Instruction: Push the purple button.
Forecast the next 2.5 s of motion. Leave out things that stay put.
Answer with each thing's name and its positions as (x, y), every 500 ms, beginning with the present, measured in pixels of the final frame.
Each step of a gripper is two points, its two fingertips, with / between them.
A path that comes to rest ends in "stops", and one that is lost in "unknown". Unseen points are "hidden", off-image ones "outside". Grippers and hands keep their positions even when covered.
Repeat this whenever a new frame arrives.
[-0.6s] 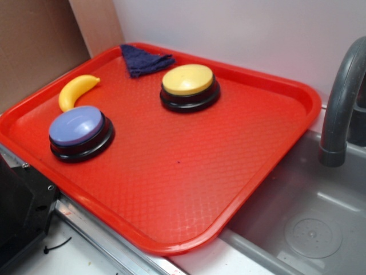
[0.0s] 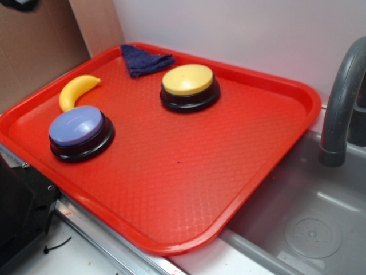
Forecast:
black robot gripper: (1, 1)/(27, 10) (47, 59)/(78, 75) (58, 92)/(89, 110) (61, 111)/(91, 131) (63, 103)/(94, 127) (57, 87)/(89, 112)

